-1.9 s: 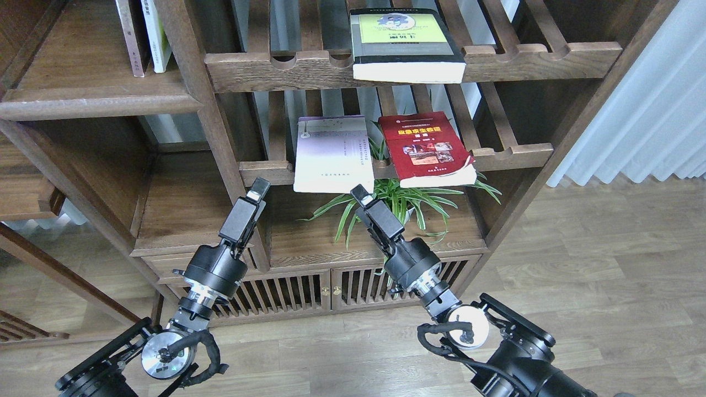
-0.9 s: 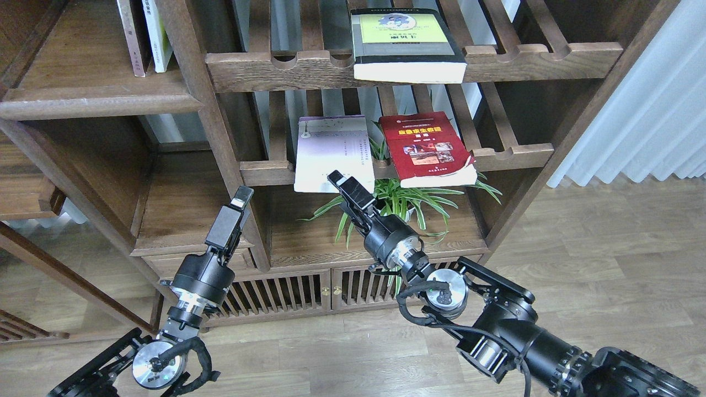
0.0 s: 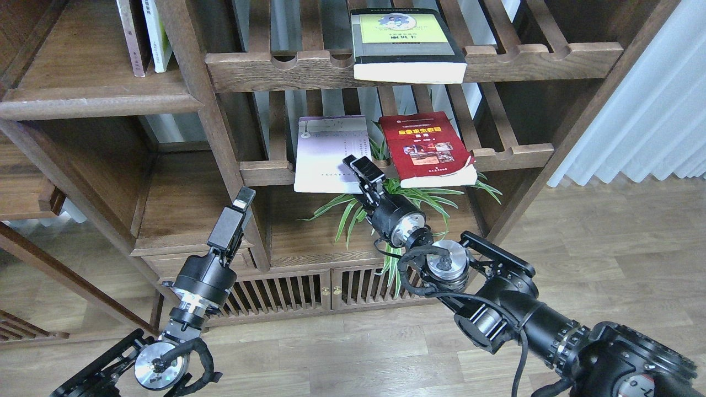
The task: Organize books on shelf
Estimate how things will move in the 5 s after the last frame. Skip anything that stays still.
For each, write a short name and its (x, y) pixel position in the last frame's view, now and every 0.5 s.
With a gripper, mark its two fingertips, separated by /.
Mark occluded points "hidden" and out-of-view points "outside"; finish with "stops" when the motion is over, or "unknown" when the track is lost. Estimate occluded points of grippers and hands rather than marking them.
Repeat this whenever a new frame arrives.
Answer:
pale lavender book: (333, 154) (333, 154) (333, 154) (337, 151) (342, 147) (323, 142) (312, 176) (298, 206) (285, 236) (275, 256) (266, 265)
robot's left gripper: (229, 188)/(278, 211) (229, 191)/(277, 213) (232, 194)/(279, 217) (228, 201)/(275, 222) (225, 214)/(272, 234) (196, 203)/(245, 220) (197, 207)/(241, 234) (188, 217)/(227, 251) (189, 210)/(228, 243) (218, 229)/(253, 263) (239, 236)/(270, 273)
robot's right gripper: (372, 168)/(337, 190) (362, 167)/(337, 183) (360, 167)/(345, 177) (357, 164)/(355, 165) (358, 164)/(355, 165) (354, 166)/(351, 167) (343, 198)/(341, 199) (324, 227)/(322, 229) (315, 258)/(313, 260) (310, 270)/(308, 272) (301, 276)/(299, 279)

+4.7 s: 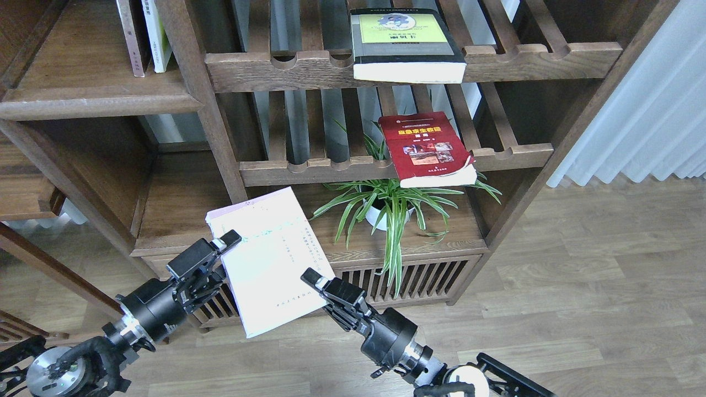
pale lavender book: (271, 261) (265, 266) (263, 267) (261, 268) (261, 270) (260, 276) (260, 281) (260, 283) (258, 277) (252, 258) (253, 216)
robot's left gripper: (230, 233)/(263, 269) (242, 239)/(272, 277) (247, 244)/(274, 280) (255, 251)/(275, 277) (260, 258)/(270, 273) (257, 269)/(261, 276) (261, 278)/(264, 282) (261, 278)/(263, 282) (259, 275)/(261, 279) (251, 251)/(253, 255) (254, 207)/(255, 211)
robot's right gripper: (305, 273)/(303, 275) (300, 277)/(299, 279) (296, 278)/(294, 280) (295, 279)/(292, 282) (294, 279)/(292, 282) (295, 279)/(292, 283) (297, 277)/(290, 286) (312, 272)/(288, 305) (350, 259)/(319, 293) (384, 261)/(351, 290) (385, 265)/(354, 293)

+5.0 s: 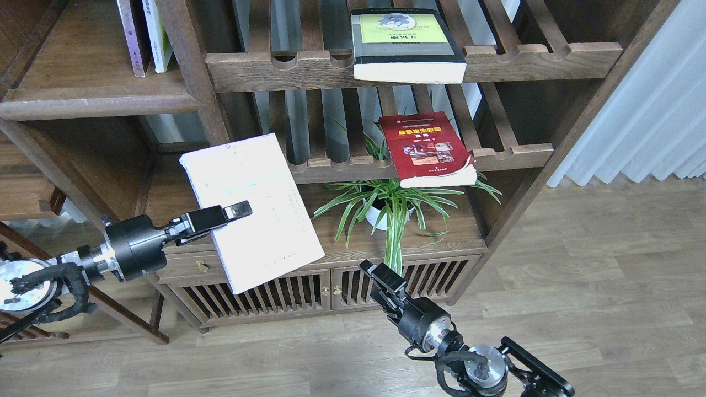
pale lavender book: (253, 213) (245, 198) (238, 136) (199, 73) (135, 50) (66, 38) (43, 31) (21, 24) (15, 17) (23, 14) (29, 10)
robot's left gripper: (254, 205)/(255, 209) (242, 175)/(243, 179) (242, 124)/(243, 129) (193, 59)/(195, 65) (111, 33)/(114, 40) (44, 13)/(48, 21) outside outside outside outside outside

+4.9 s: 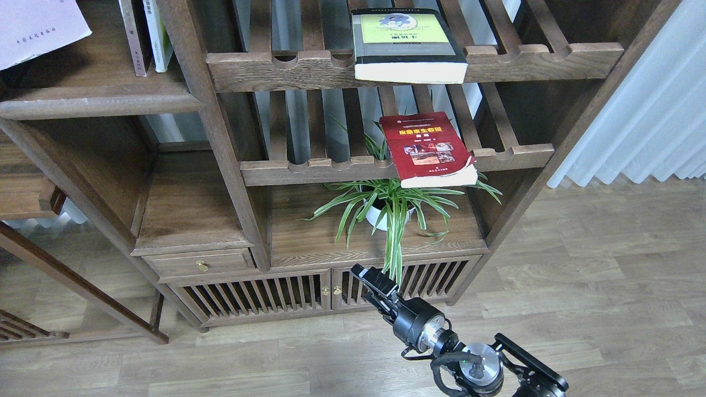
pale lavender book: (26, 11) (35, 7) (41, 4) (48, 3) (79, 8) (97, 12) (95, 16) (102, 23) (100, 30) (98, 33) (104, 34)

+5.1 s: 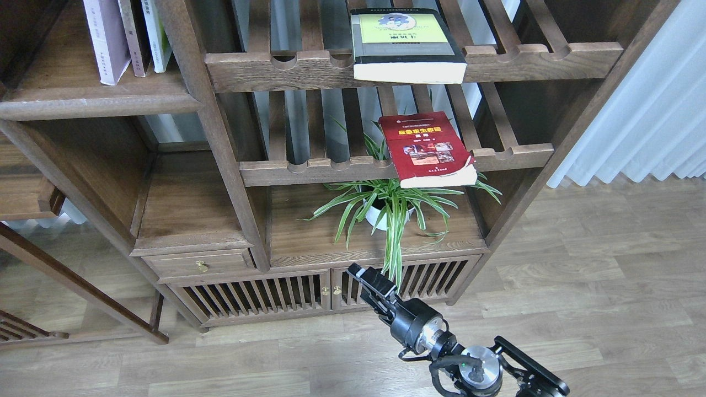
robot's left gripper: outside outside outside outside outside (208, 53)/(265, 99) (233, 161)/(276, 201) (248, 199)/(285, 240) stops
robot's right gripper: (374, 261)/(343, 292) (369, 235)/(334, 268) (371, 233)/(334, 266) (371, 229)/(335, 262) (380, 217)/(343, 249) (390, 205)/(352, 235) (411, 195)/(374, 221) (432, 176)/(394, 196) (445, 160)/(411, 174) (444, 154)/(421, 162) (435, 155)/(432, 155)

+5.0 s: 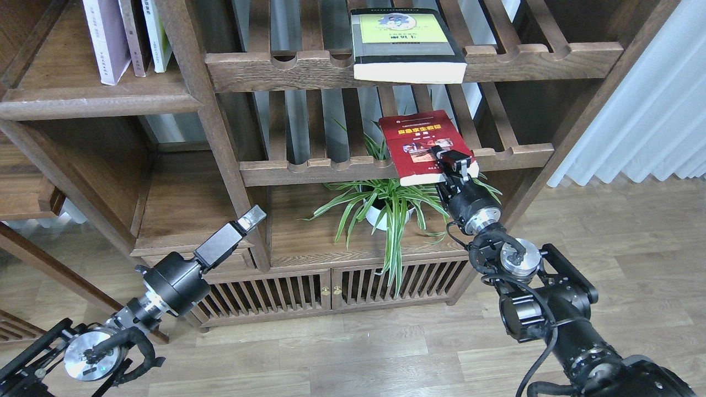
red book: (427, 147) (409, 153) (391, 170) (378, 190) (350, 232) (342, 238) (332, 240) (319, 249) stops
robot's left gripper: (244, 196)/(281, 238) (244, 201)/(281, 242) (271, 201)/(310, 240) (281, 208)/(319, 248) (289, 221)/(326, 262) (290, 238)/(326, 278) (294, 238)/(332, 273) (298, 236)/(333, 269) (311, 237)/(336, 260) (324, 244)/(329, 249) (327, 247)/(330, 251)
robot's right gripper: (435, 155)/(432, 155) (416, 158)/(414, 159) (400, 187)/(398, 188) (378, 208)/(377, 210) (364, 238)/(363, 240) (359, 242)/(357, 244) (348, 245)/(346, 247) (338, 253)/(336, 255) (337, 256)/(334, 259) (336, 258)/(333, 260) (342, 253)/(328, 267)

